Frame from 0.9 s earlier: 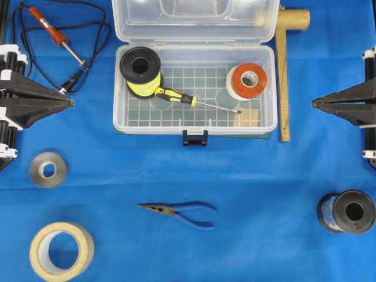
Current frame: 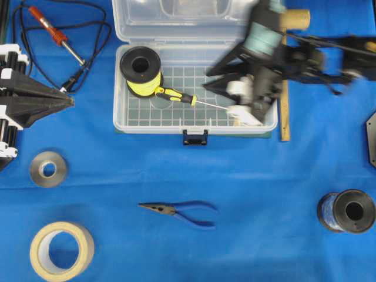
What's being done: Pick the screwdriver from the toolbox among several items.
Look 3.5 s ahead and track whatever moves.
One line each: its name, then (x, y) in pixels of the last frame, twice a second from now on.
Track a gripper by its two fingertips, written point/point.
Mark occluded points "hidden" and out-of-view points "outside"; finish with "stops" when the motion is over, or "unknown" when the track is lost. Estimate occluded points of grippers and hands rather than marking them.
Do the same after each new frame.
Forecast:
yellow and black screwdriver: (196, 101) (196, 101) (196, 102) (195, 113) (191, 148) (187, 183) (185, 190) (186, 190)
robot's left gripper: (67, 101)/(66, 105) (65, 100)/(65, 104) (65, 100)/(65, 104) (66, 100)/(65, 104) (66, 97)/(65, 101) (65, 93)/(65, 97) stops
robot's right gripper: (204, 92)/(211, 72) (174, 106)/(192, 81) (171, 111)/(188, 88) (178, 100)/(185, 90) (181, 108)/(188, 95) (165, 184)/(171, 170) (162, 195)/(166, 181) (162, 192)/(172, 159)

